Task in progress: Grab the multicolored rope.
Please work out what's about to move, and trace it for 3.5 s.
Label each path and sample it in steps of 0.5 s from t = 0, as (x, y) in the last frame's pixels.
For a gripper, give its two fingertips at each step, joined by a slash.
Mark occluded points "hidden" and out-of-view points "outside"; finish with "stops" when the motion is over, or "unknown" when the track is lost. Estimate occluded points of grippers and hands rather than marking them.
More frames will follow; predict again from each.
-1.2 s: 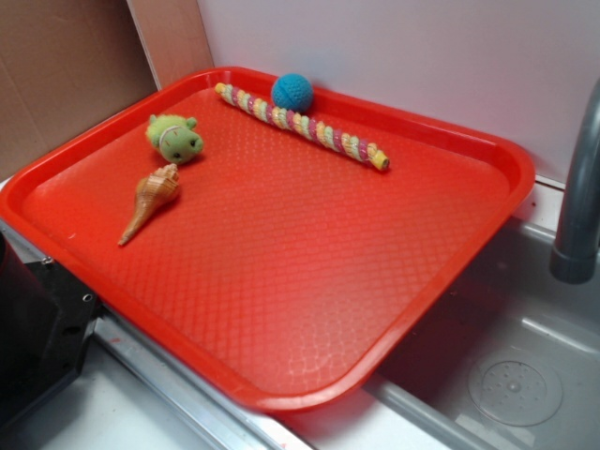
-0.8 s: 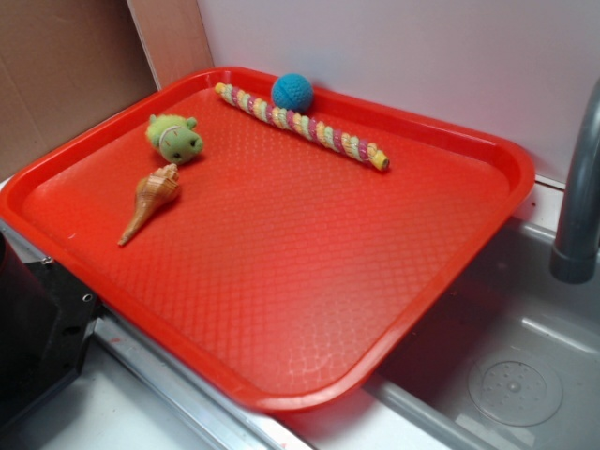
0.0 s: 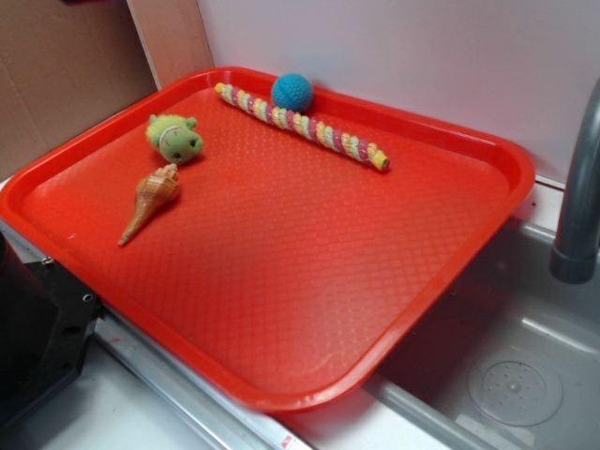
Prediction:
multicolored rope: (302, 125) (302, 125) (302, 125) (302, 125) (298, 126) (291, 116) (282, 99) (227, 58)
blue crocheted ball: (292, 94) (292, 94) (292, 94) (292, 94) (292, 94) (299, 97) (311, 102) (369, 122)
robot's right gripper: (114, 5)/outside (219, 67)/(291, 38) (257, 122)/(317, 95) (279, 151)/(334, 129) (298, 148)/(333, 134) (305, 146)/(328, 137) (280, 95)/(310, 92) (203, 22)/(234, 25)

